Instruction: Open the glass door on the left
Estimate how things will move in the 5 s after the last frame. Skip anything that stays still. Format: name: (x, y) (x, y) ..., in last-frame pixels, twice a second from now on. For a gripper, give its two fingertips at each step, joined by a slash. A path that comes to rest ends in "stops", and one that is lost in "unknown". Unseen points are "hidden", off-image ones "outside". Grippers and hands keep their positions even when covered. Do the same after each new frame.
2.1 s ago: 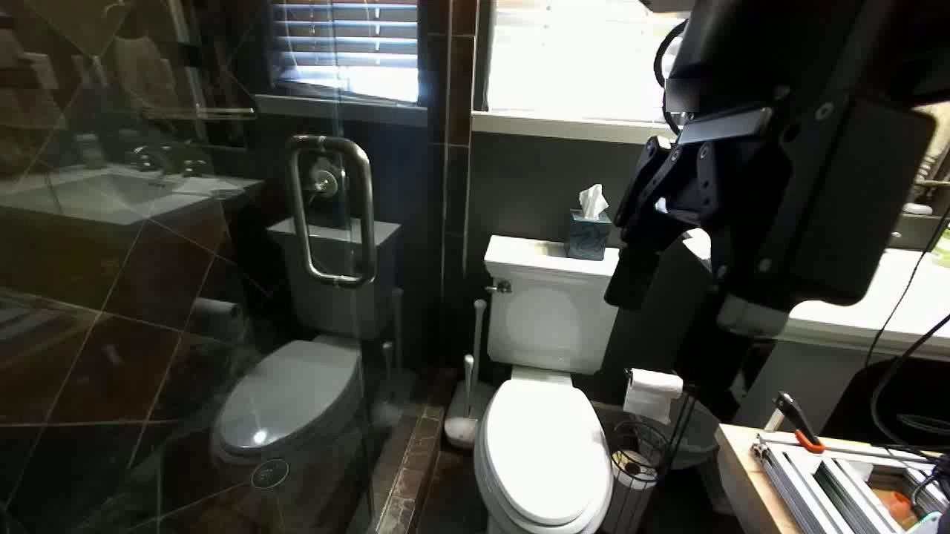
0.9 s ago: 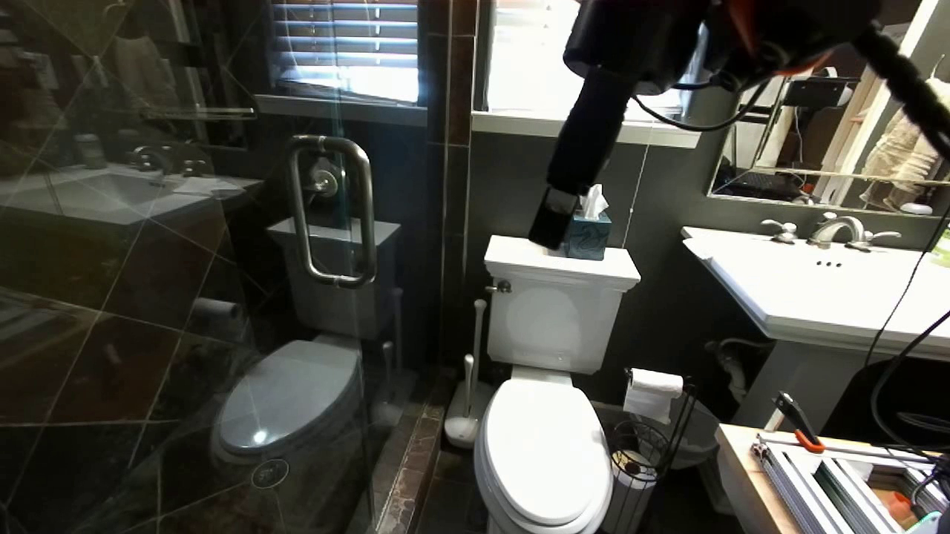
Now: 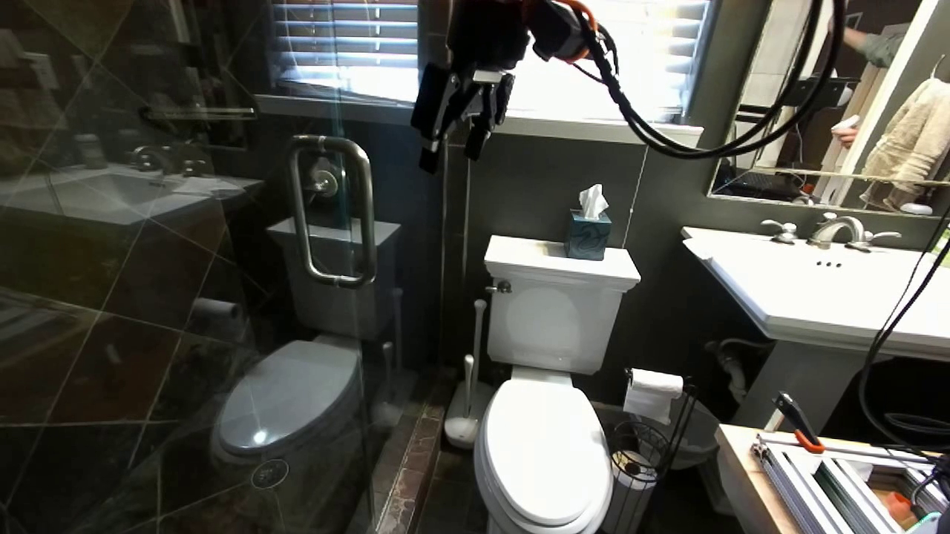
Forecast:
glass shower door: (175, 270) (175, 270) (175, 270) (175, 270) (175, 270) (176, 270) (179, 270) (193, 270) (213, 268) (232, 266) (244, 264)
gripper: (469, 159)/(428, 171) (457, 152)/(411, 163) (452, 160)/(412, 176) (414, 160)/(378, 173) (390, 157)/(356, 170) (369, 170)/(352, 176) (366, 173)/(356, 176) (401, 177)/(390, 181) (448, 186)/(437, 189) (499, 196)/(487, 199) (523, 202)/(511, 205)

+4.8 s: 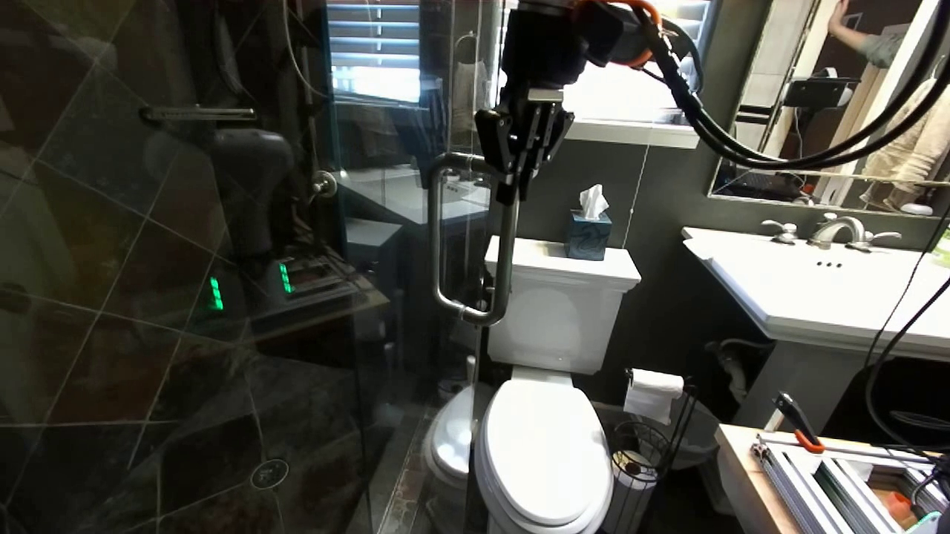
glass shower door: (242, 264) (247, 263) (251, 263) (252, 263) (253, 262) (265, 260) (287, 257) (310, 255) (307, 256) (266, 261) (226, 267)
gripper: (516, 200)/(504, 203) (531, 203)/(519, 207) (536, 205)/(523, 207) (540, 206)/(526, 208) (539, 206)/(526, 209) (563, 212)/(550, 216) (618, 228)/(605, 232) (678, 247)/(664, 251) (724, 275)/(696, 283) (770, 288)/(709, 307) (763, 222)/(736, 256)

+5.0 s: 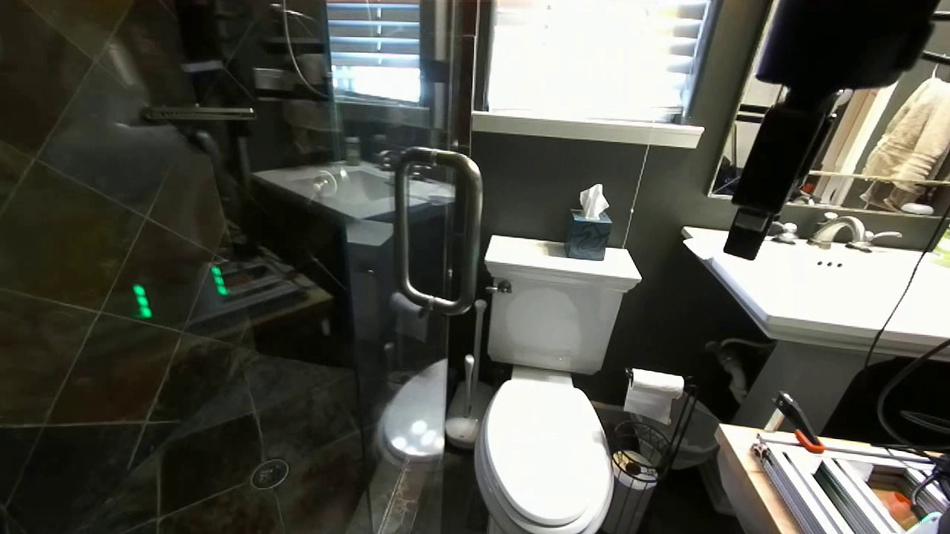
glass shower door: (226, 267) (172, 275) (144, 279) (164, 274) (186, 270) (176, 270) stops
gripper: (763, 222)/(736, 256) (729, 189)/(746, 221) (720, 188)/(743, 221) stops

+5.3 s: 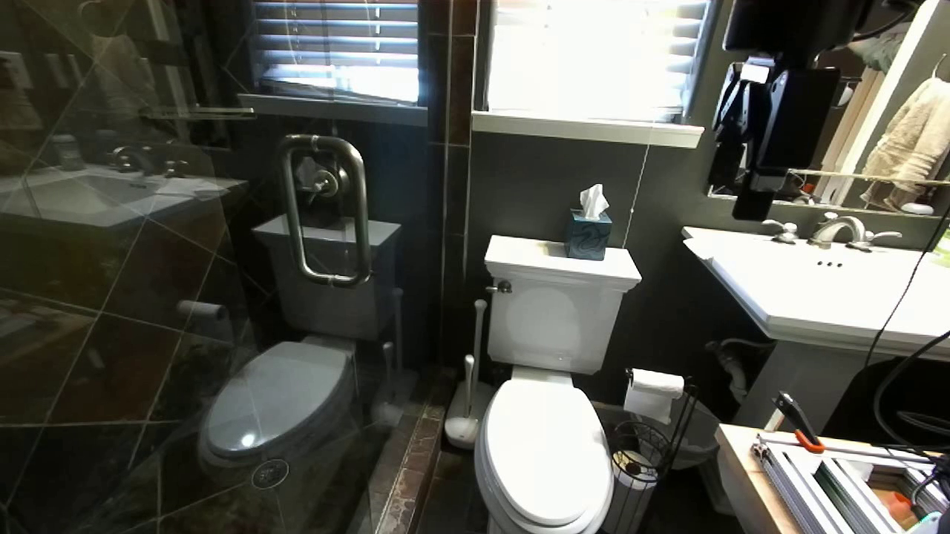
glass shower door: (171, 271) (171, 271) (171, 271) (171, 271) (171, 271) (171, 271) (171, 271) (174, 271) (178, 270) (191, 270) (208, 268)
gripper: (720, 187)/(744, 220) (717, 187)/(740, 219) (621, 171)/(618, 193) (485, 165)/(457, 179) (407, 155)/(371, 166) (378, 158)/(343, 172) (357, 170)/(337, 178) (354, 170)/(345, 173) (364, 171)/(354, 174) (390, 175)/(379, 178) (428, 181)/(417, 184)

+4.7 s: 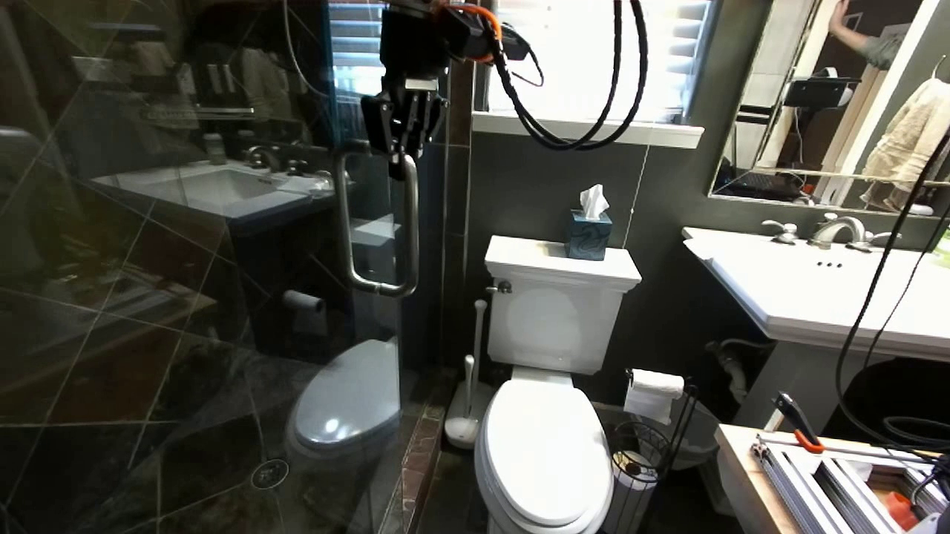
glass shower door: (197, 270) (217, 267) (245, 264) (284, 258) (335, 252) (352, 251) (352, 251) (353, 251) (360, 250) (378, 248) (378, 248)
gripper: (406, 177)/(395, 180) (450, 185)/(438, 188) (511, 198)/(498, 201) (595, 219)/(580, 223) (710, 255)/(693, 258) (741, 267)/(724, 270) (741, 267)/(724, 270) (735, 265)/(718, 268) (753, 270)/(734, 274) (794, 285)/(774, 289) (905, 327)/(870, 340)

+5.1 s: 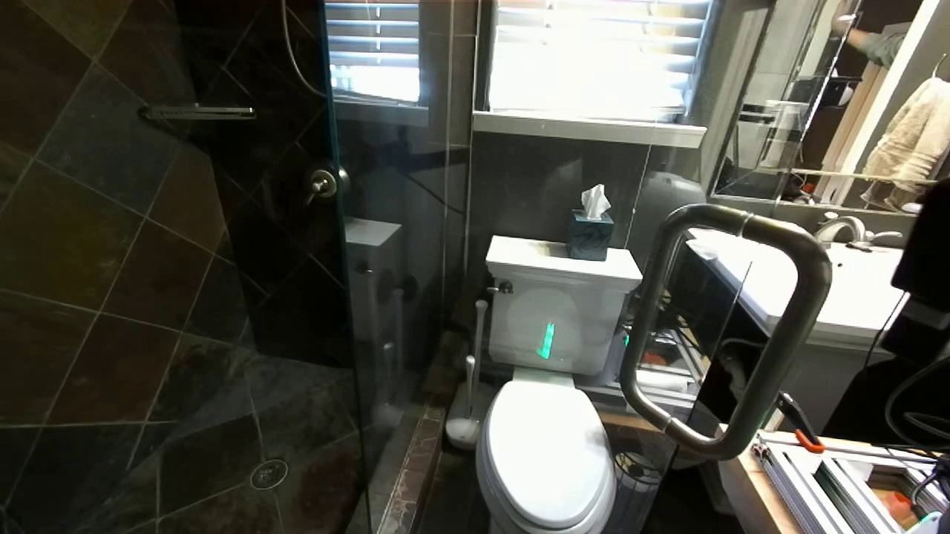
glass shower door: (377, 248) (345, 251) (310, 255) (258, 262) (208, 269) (159, 277) (147, 278) (178, 271) (183, 270) (171, 271) (171, 271)
gripper: (940, 336)/(899, 354) outside outside (886, 187)/(933, 237) (793, 131)/(839, 177) (779, 120)/(824, 164) stops

